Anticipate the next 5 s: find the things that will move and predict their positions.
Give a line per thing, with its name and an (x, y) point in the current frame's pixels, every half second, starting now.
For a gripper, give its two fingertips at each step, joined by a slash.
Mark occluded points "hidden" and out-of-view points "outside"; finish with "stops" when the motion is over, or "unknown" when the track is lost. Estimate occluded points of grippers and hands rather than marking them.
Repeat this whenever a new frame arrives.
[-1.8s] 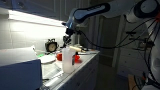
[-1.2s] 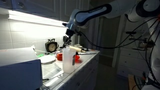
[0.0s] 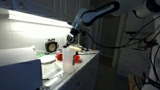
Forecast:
black spoon: (68, 45) (70, 45) (69, 44) (69, 43) (70, 44) (73, 43) (76, 43) (79, 44) (80, 49) (78, 51) (77, 53)
gripper: (67, 46)/(67, 46) (68, 46)/(69, 46) (68, 45)/(68, 45) (67, 44)/(67, 44) (69, 44)/(69, 45) (71, 44)/(72, 45) (75, 43)/(75, 44) (78, 45)/(78, 45) (79, 50)/(79, 50) (78, 52)/(78, 52) (77, 53)/(77, 54)

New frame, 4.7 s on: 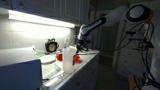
black spoon: (78, 52) (76, 54) (76, 56) (75, 57) (74, 57) (74, 57) (74, 57) (73, 56) (73, 56) (73, 55) (73, 52)
gripper: (78, 52)/(78, 53) (76, 54)/(76, 54) (75, 55)/(75, 56) (74, 57)/(74, 57) (74, 57)/(74, 57) (74, 58)/(75, 58) (75, 58)/(75, 58) (74, 57)/(74, 57) (74, 57)/(74, 57) (74, 56)/(74, 56) (73, 54)/(73, 54)

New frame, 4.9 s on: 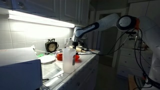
black spoon: (73, 52) (73, 50) (72, 47) (71, 45) (71, 42) (70, 42) (69, 45) (68, 46) (68, 46) (69, 45) (70, 44)
gripper: (73, 54)/(73, 54) (73, 51)/(73, 51) (72, 47)/(72, 47) (72, 44)/(72, 45) (71, 43)/(71, 43) (70, 42)/(70, 42) (69, 45)/(69, 46) (67, 47)/(67, 47) (67, 47)/(67, 47) (68, 45)/(68, 46) (69, 45)/(69, 45)

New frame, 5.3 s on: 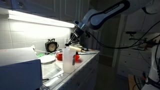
black spoon: (70, 43) (71, 42) (72, 43) (74, 45) (74, 45) (73, 45) (72, 45) (73, 45) (76, 45) (77, 48) (77, 50)
gripper: (69, 44)/(69, 44) (69, 43)/(70, 43) (71, 44)/(71, 45) (73, 45)/(73, 46) (73, 46)/(73, 46) (72, 46)/(72, 47) (71, 46)/(71, 47) (72, 45)/(73, 46) (76, 46)/(76, 46) (77, 48)/(77, 49) (77, 50)/(77, 51)

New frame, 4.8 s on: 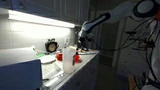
black spoon: (78, 50) (77, 52) (77, 54) (76, 56) (76, 57) stops
gripper: (77, 50)/(77, 50) (77, 51)/(77, 52) (76, 53)/(76, 54) (76, 56)/(76, 56) (75, 57)/(75, 57) stops

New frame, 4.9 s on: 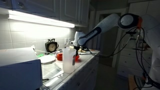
black spoon: (75, 57) (75, 57) (74, 57) (74, 56) (74, 55) (73, 53) (74, 50) (74, 48) (74, 46) (72, 43) (72, 41)
gripper: (75, 57)/(75, 57) (75, 57)/(75, 58) (75, 58)/(75, 58) (75, 57)/(75, 57) (74, 56)/(74, 57) (74, 54)/(74, 55) (74, 52)/(74, 52) (74, 49)/(74, 49) (74, 46)/(74, 46) (73, 43)/(73, 43) (72, 42)/(72, 42)

